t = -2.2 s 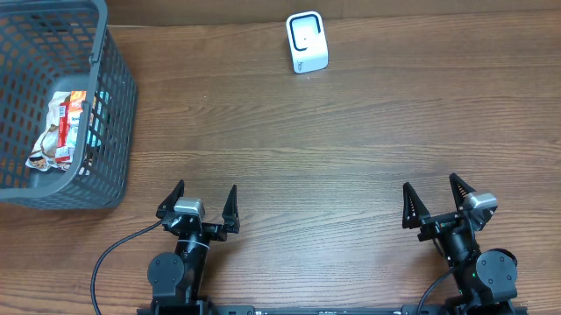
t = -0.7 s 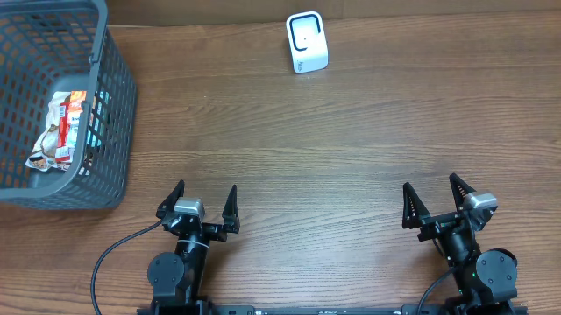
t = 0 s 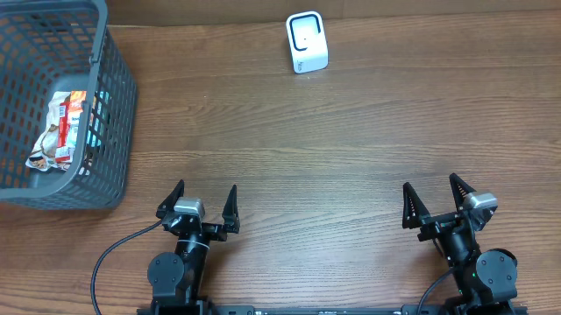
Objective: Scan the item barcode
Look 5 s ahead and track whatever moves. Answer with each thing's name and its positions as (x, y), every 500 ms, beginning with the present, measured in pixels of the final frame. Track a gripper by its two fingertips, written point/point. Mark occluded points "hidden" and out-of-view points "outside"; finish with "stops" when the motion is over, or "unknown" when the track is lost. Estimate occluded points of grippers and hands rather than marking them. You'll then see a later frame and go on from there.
robot's left gripper: (188, 182)/(232, 188) (188, 182)/(232, 188) (188, 182)/(232, 188) (188, 182)/(232, 188) (188, 182)/(232, 188) (190, 183)/(234, 189) (163, 187)/(219, 198) (131, 118)/(193, 121) (75, 51)/(136, 48) outside/(46, 73) (45, 106)/(85, 98)

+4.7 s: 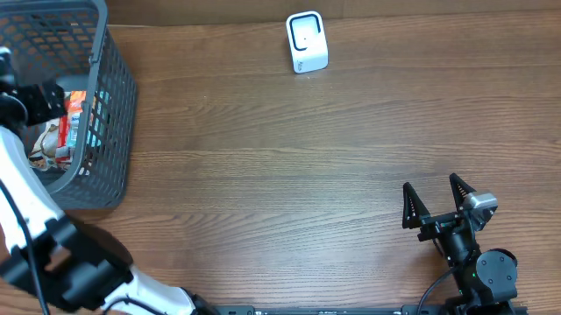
teal and orange snack packet: (84, 119) (84, 119) (85, 118) (86, 117) (85, 105) (78, 69) (141, 65) (290, 108) (365, 145) (381, 160) (381, 164)
robot's left gripper: (17, 105)/(63, 93) (58, 110)/(96, 102) (80, 121)/(116, 114) (94, 125)/(113, 122) (82, 114)/(102, 110) (10, 57)/(40, 49) (139, 76)/(166, 73) (286, 109)/(309, 114) (358, 153)/(378, 162) (364, 156)/(391, 169) (363, 149)/(401, 167)

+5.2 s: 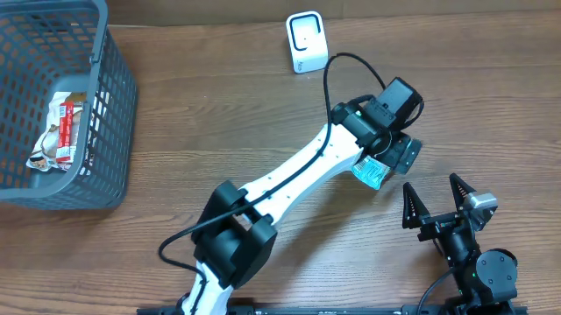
teal and orange snack packet: (380, 164) (380, 164) (380, 164) (379, 163) (378, 162) (378, 161) (379, 161) (380, 159) (376, 154) (350, 147) (333, 154)
robot's left gripper: (370, 137)/(409, 156) (366, 139)/(406, 159) (366, 146)/(398, 162) (366, 146)/(397, 161) (362, 146)/(392, 160) (365, 150)/(389, 162) (370, 153)/(387, 161) (372, 153)/(388, 160) (369, 145)/(383, 151) (344, 137)/(360, 143) (323, 144)/(339, 147)

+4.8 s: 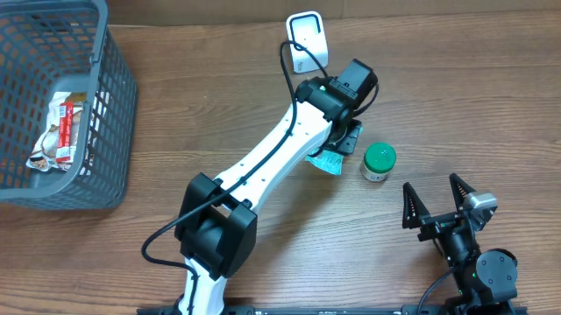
teal and orange snack packet: (334, 147) (332, 164) (351, 178) stops
jar with green lid: (378, 162) (378, 162) (387, 167) (391, 170) stops
robot's left gripper: (326, 141)/(343, 146) (327, 162)/(340, 163) (345, 177)/(358, 178) (336, 177)/(362, 177) (329, 173)/(361, 174) (330, 158)/(351, 161) (338, 175)/(347, 176) (346, 181)/(347, 181) (351, 174)/(351, 174) (327, 168)/(327, 168) (270, 163)/(273, 163)

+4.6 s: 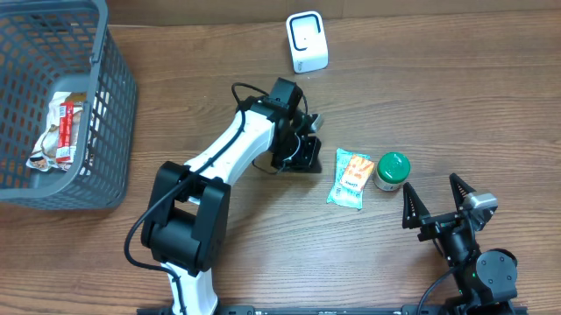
red stick packet: (64, 132) (64, 132) (64, 132) (64, 132) (64, 132) (64, 132) (64, 132) (65, 137) (66, 132) (82, 133) (117, 134)
robot's left gripper: (319, 171)/(319, 171) (262, 161)/(265, 161) (239, 144)/(240, 144) (98, 36)/(150, 21) (21, 76)/(74, 58) (9, 125)/(52, 102) (58, 146)/(95, 131) (67, 147)/(98, 136) (78, 144)/(88, 141) (31, 106)/(42, 100) (12, 110)/(52, 90)

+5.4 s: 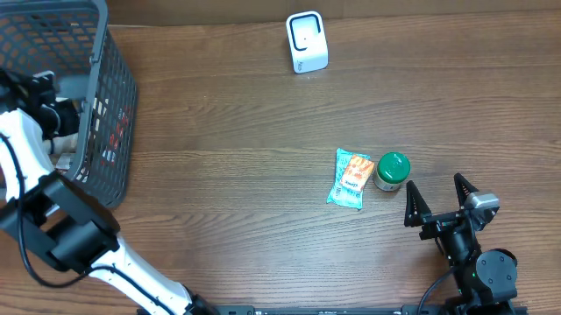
white and brown snack pouch: (68, 138) (65, 138) (62, 138) (59, 137) (64, 137) (67, 136) (67, 136) (67, 136) (67, 138) (60, 131) (29, 74)
red stick packet: (117, 134) (115, 135) (114, 137) (112, 138) (85, 126) (67, 125) (64, 133) (64, 136) (66, 142) hidden hidden
robot's left gripper: (60, 127)/(98, 115) (96, 123)/(110, 120) (113, 131)/(118, 130) (116, 136)/(116, 136) (96, 121)/(97, 121) (65, 126)/(65, 126) (58, 138)/(75, 134) (44, 142)/(85, 131) (66, 148)/(84, 142) (76, 145)/(78, 144) (25, 79)/(28, 78)

